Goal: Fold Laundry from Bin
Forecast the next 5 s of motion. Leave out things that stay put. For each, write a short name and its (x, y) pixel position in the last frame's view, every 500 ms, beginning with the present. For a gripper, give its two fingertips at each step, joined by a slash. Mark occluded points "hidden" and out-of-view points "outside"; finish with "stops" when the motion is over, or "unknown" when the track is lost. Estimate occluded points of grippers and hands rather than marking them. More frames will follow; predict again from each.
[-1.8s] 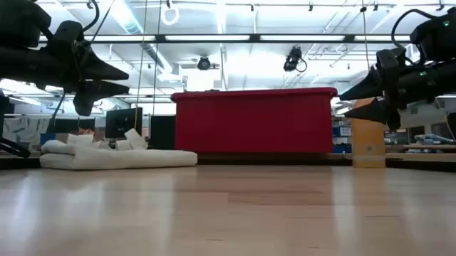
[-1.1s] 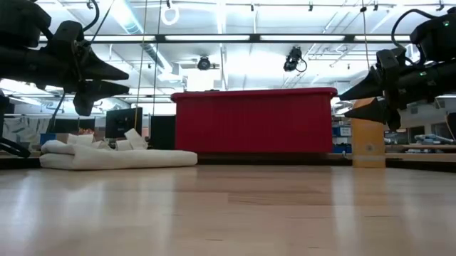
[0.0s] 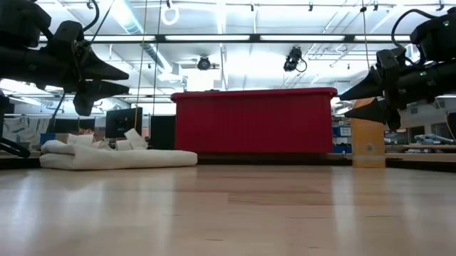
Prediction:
robot's left gripper: (130, 90)/(129, 78) (132, 82)/(133, 67) (133, 80)/(134, 64) (125, 39)/(120, 23) (120, 46)/(117, 30) (161, 44)/(164, 29) (231, 31)/(232, 17) (248, 59)/(252, 49) (238, 94)/(246, 90) (239, 102)/(249, 100) (236, 84)/(247, 81)
robot's right gripper: (340, 99)/(345, 116) (340, 99)/(345, 116) (340, 99)/(345, 116) (337, 64)/(339, 86) (342, 44)/(338, 69) (318, 18)/(319, 40) (270, 12)/(276, 31) (276, 22)/(285, 36) (280, 36)/(290, 47) (269, 65)/(280, 74) (267, 61)/(277, 68)

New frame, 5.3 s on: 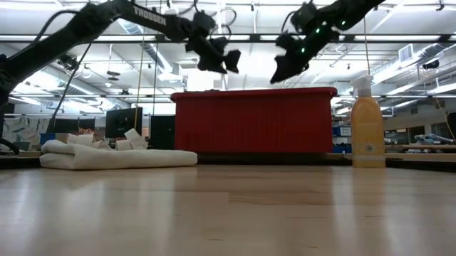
robot's left gripper: (227, 71)/(238, 69) (220, 74)/(231, 73) (227, 73)/(237, 71) (207, 87)/(218, 85) (184, 84)/(193, 91) (183, 91)/(190, 99) (178, 98)/(184, 106) (180, 101)/(185, 109) (186, 93)/(195, 101) (228, 95)/(238, 89) (244, 96)/(257, 93)
robot's right gripper: (269, 83)/(275, 82) (277, 94)/(277, 93) (292, 101)/(292, 100) (297, 68)/(300, 68) (311, 76)/(321, 71) (310, 92)/(316, 84) (302, 92)/(308, 84) (304, 92)/(310, 84) (307, 84)/(314, 76) (290, 47)/(300, 43) (280, 44)/(288, 48)

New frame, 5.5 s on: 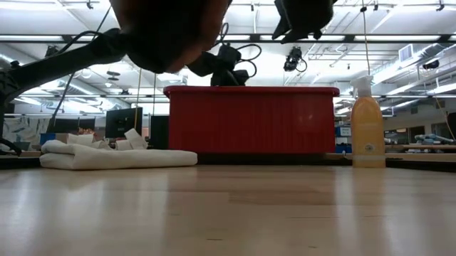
blue plaid garment: hidden hidden hidden (242, 105) (242, 123) (242, 141) (241, 152) (241, 153) (241, 154) (240, 154) (235, 154)
robot's left gripper: (239, 109)/(254, 111) (234, 131)/(240, 130) (237, 112)/(238, 111) (235, 70)/(236, 70) (232, 53)/(232, 52) (245, 128)/(245, 127) (224, 131)/(224, 129) (201, 136)/(201, 127) (196, 160)/(195, 155) (194, 159)/(193, 153) (190, 133)/(190, 126)
robot's right gripper: (272, 38)/(281, 43) (274, 39)/(283, 43) (276, 38)/(285, 41) (290, 30)/(300, 33) (323, 30)/(333, 34) (340, 29)/(351, 33) (339, 31)/(349, 35) (336, 34)/(346, 39) (311, 77)/(316, 88) (305, 116)/(307, 120) (292, 109)/(292, 119)

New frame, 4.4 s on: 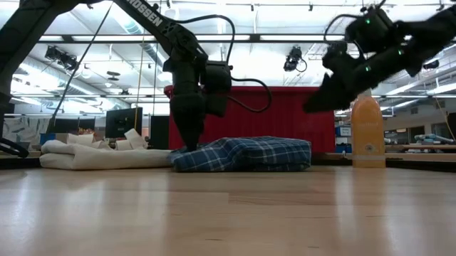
blue plaid garment: (241, 154) (235, 154) (235, 154) (226, 158) (220, 156) (215, 155) (210, 154) (208, 154) (207, 155) (201, 155) (197, 154)
robot's left gripper: (194, 159)/(193, 153) (187, 146)/(186, 139) (208, 136)/(205, 127) (197, 164)/(197, 161) (185, 166)/(180, 162) (180, 167)/(173, 162) (177, 166)/(168, 158) (180, 166)/(166, 156) (182, 167)/(157, 156) (162, 161)/(143, 148) (176, 131)/(167, 118)
robot's right gripper: (302, 108)/(305, 113) (297, 115)/(296, 124) (271, 110)/(270, 124) (236, 141)/(241, 152) (245, 166)/(254, 167) (287, 129)/(295, 123) (275, 118)/(280, 123) (260, 170)/(265, 172) (284, 149)/(290, 145) (286, 114)/(288, 118) (281, 128)/(284, 133)

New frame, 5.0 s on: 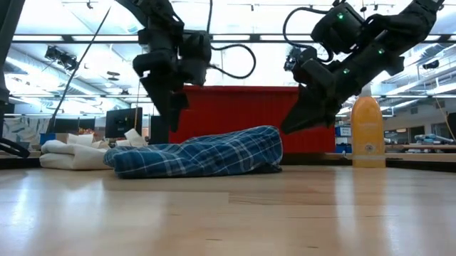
robot's left gripper: (176, 131)/(167, 118) (250, 121)/(251, 113) (258, 122)/(264, 112) (244, 75)/(253, 62) (236, 62)/(247, 45) (242, 50)/(253, 35) (255, 72)/(268, 61) (253, 80)/(267, 70) (244, 86)/(258, 80) (228, 104)/(243, 99) (236, 104)/(250, 96)
robot's right gripper: (281, 128)/(284, 133) (265, 101)/(269, 108) (287, 94)/(293, 98) (273, 40)/(278, 48) (264, 16)/(268, 27) (276, 12)/(280, 22) (288, 28)/(292, 36) (291, 36)/(295, 41) (302, 51)/(307, 54) (297, 57)/(302, 60) (290, 54)/(295, 58)

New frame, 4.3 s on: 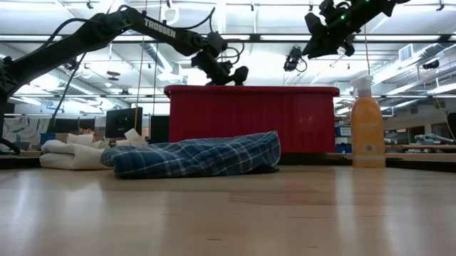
robot's left gripper: (232, 101)/(246, 95) (229, 105)/(244, 99) (245, 101)/(258, 92) (254, 76)/(268, 68) (251, 107)/(266, 100) (245, 116)/(260, 104) (237, 122)/(253, 114) (233, 118)/(249, 113) (235, 100)/(250, 95) (225, 74)/(238, 69) (227, 65)/(235, 62)
robot's right gripper: (301, 55)/(306, 58) (293, 59)/(298, 63) (289, 52)/(293, 57) (286, 48)/(290, 54) (294, 34)/(298, 40) (293, 36)/(297, 42) (295, 39)/(299, 44) (295, 39)/(299, 45) (296, 39)/(300, 44) (280, 41)/(285, 46) (259, 44)/(266, 52)

